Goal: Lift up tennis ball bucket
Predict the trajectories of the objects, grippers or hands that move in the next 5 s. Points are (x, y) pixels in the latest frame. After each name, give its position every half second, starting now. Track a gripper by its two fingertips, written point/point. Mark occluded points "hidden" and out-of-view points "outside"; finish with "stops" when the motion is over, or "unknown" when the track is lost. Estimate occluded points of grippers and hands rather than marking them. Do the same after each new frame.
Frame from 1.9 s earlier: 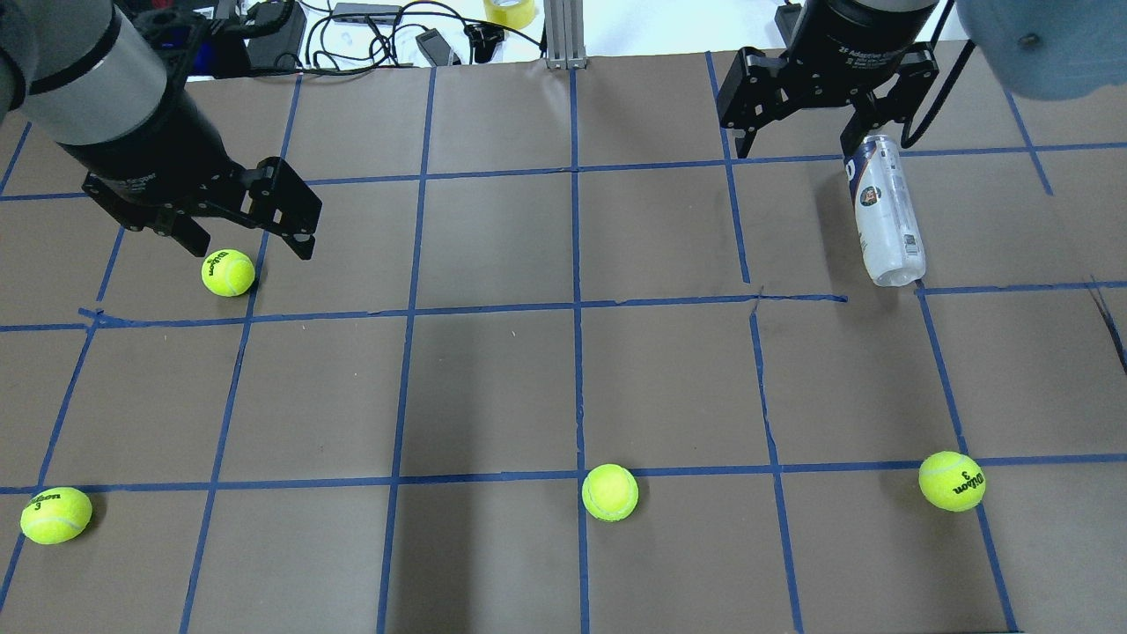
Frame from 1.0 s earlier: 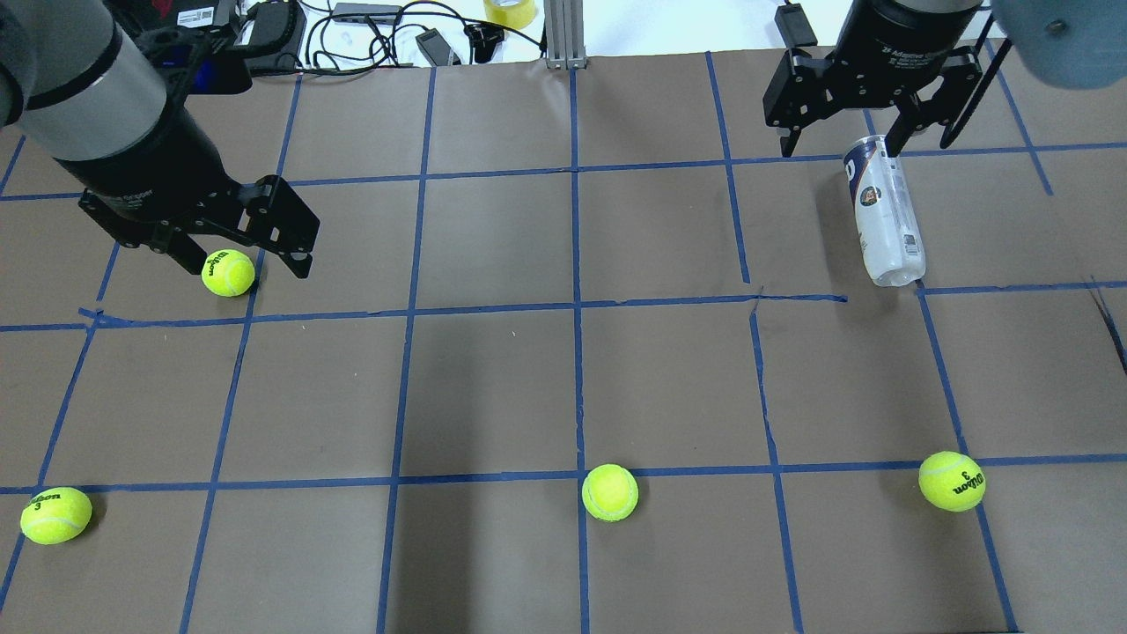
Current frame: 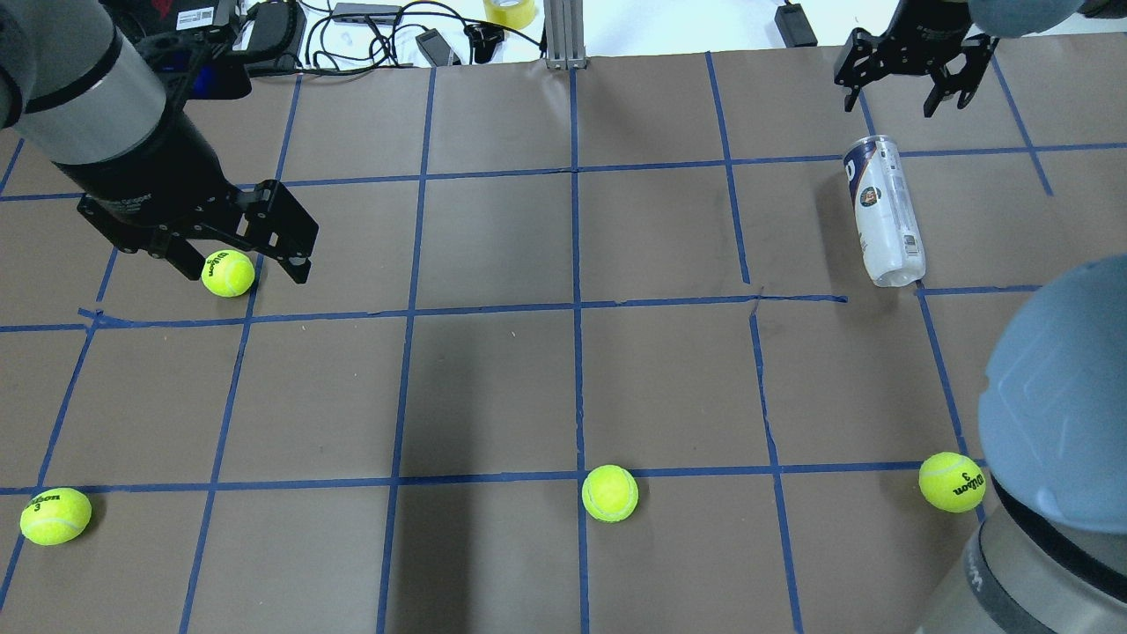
robot's left gripper: (204, 271)/(301, 273) (204, 271)/(301, 273) (204, 272)/(301, 274) (206, 274)/(303, 276) (192, 269)/(290, 272) (159, 263)/(261, 268) (118, 262)/(221, 262) (87, 265)/(190, 261) (69, 269)/(172, 262) stops
robot's right gripper: (851, 106)/(924, 111) (843, 123)/(908, 128) (846, 144)/(908, 147) (842, 162)/(902, 164) (842, 163)/(902, 166) (842, 161)/(902, 164) (845, 166)/(905, 169) (847, 170)/(905, 173) (843, 158)/(901, 162) (840, 161)/(897, 166) (845, 161)/(892, 164)

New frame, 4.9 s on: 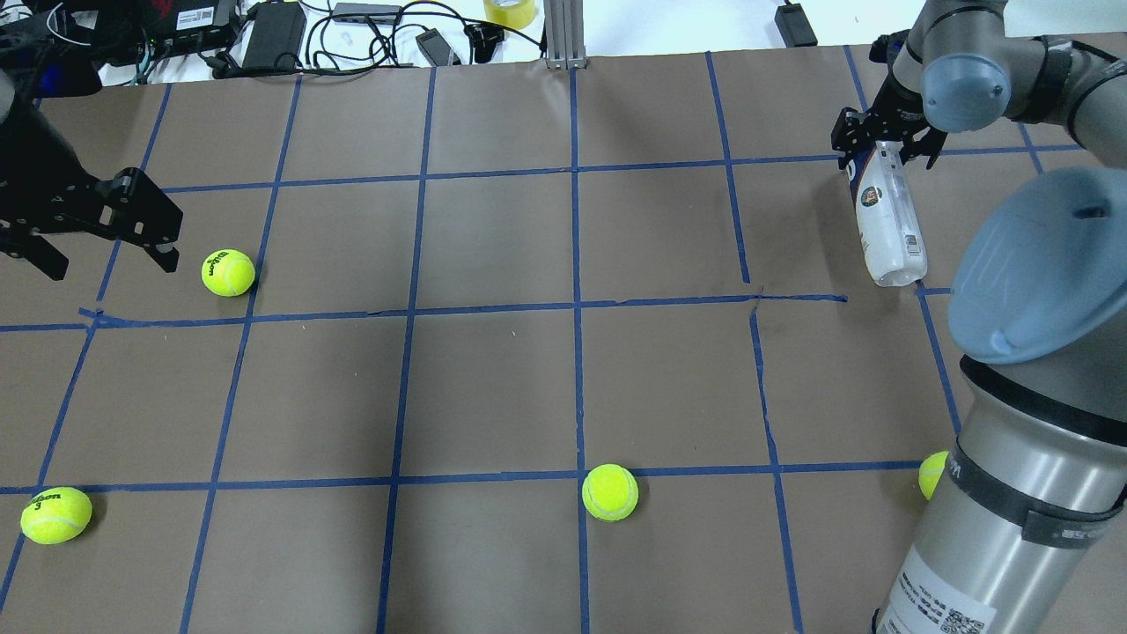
white tennis ball can: (886, 211) (876, 189) (806, 189) (693, 220) (632, 239) (586, 253) (549, 265) (533, 277) (532, 286) stops
robot's left gripper: (67, 271)/(170, 264) (68, 272)/(172, 264) (64, 275)/(169, 268) (63, 277)/(167, 269) (61, 278)/(166, 271) (61, 278)/(165, 272) (61, 278)/(166, 272) (64, 279)/(168, 272) (68, 277)/(171, 271) (89, 270)/(187, 263) (221, 239)/(292, 221)
robot's right gripper: (843, 164)/(893, 167) (832, 139)/(880, 139) (750, 145)/(796, 134) (614, 195)/(654, 170) (561, 230)/(587, 193) (485, 278)/(498, 235) (467, 296)/(473, 252) (468, 308)/(470, 260) (472, 309)/(476, 254) (509, 252)/(525, 195) (565, 217)/(593, 165)

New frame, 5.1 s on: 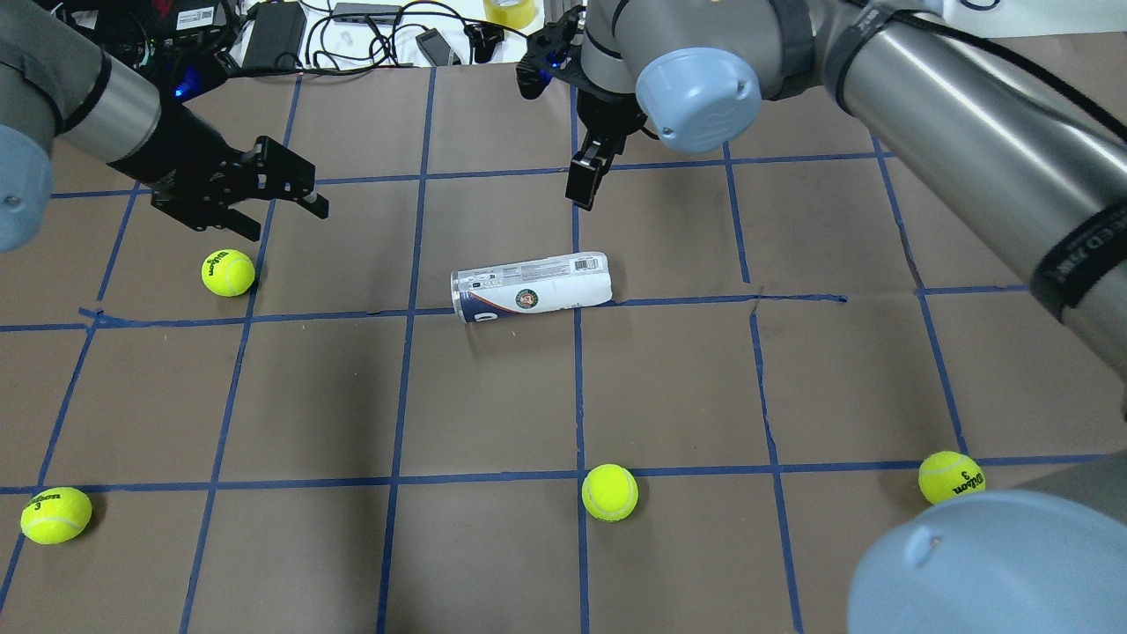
white tennis ball can: (532, 287) (532, 287) (532, 287) (532, 287) (532, 287) (526, 274) (503, 226) (480, 177) (462, 159) (450, 170) (439, 181)
robot's left gripper: (258, 234)/(322, 212) (337, 230)/(385, 203) (401, 258)/(443, 234) (435, 282)/(475, 258) (455, 295)/(495, 272) (468, 298)/(495, 281) (473, 247)/(482, 237) (458, 143)/(460, 140) (432, 125)/(436, 122) (423, 156)/(427, 157) (450, 153)/(454, 155)
robot's right gripper: (584, 205)/(614, 154) (650, 168)/(692, 125) (689, 150)/(753, 119) (711, 135)/(788, 117) (736, 136)/(822, 125) (748, 141)/(840, 130) (749, 145)/(843, 133) stops

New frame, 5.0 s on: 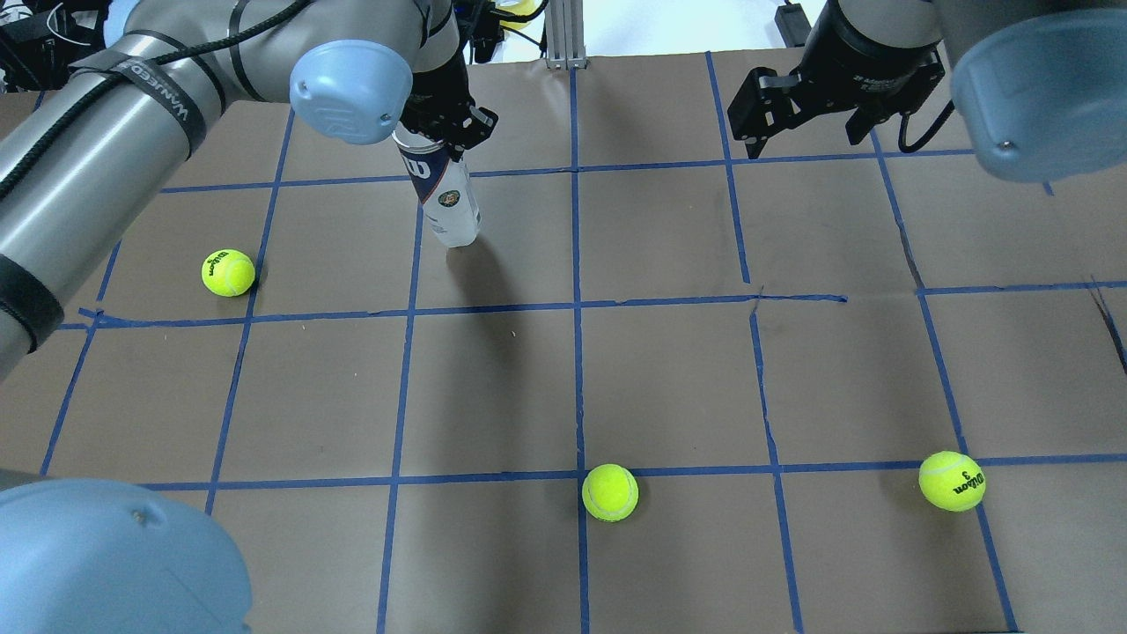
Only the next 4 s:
robot's left gripper: (450, 153)/(454, 155) (464, 161)/(469, 163) (469, 164)/(478, 166) (459, 150)/(489, 158) (433, 131)/(493, 148) (362, 125)/(436, 140) (236, 143)/(320, 147) (212, 195)/(299, 193) (217, 211)/(306, 208)
robot's right gripper: (752, 150)/(845, 137) (753, 150)/(845, 138) (754, 150)/(846, 137) (750, 161)/(841, 149) (751, 191)/(841, 180) (754, 199)/(845, 188) stops

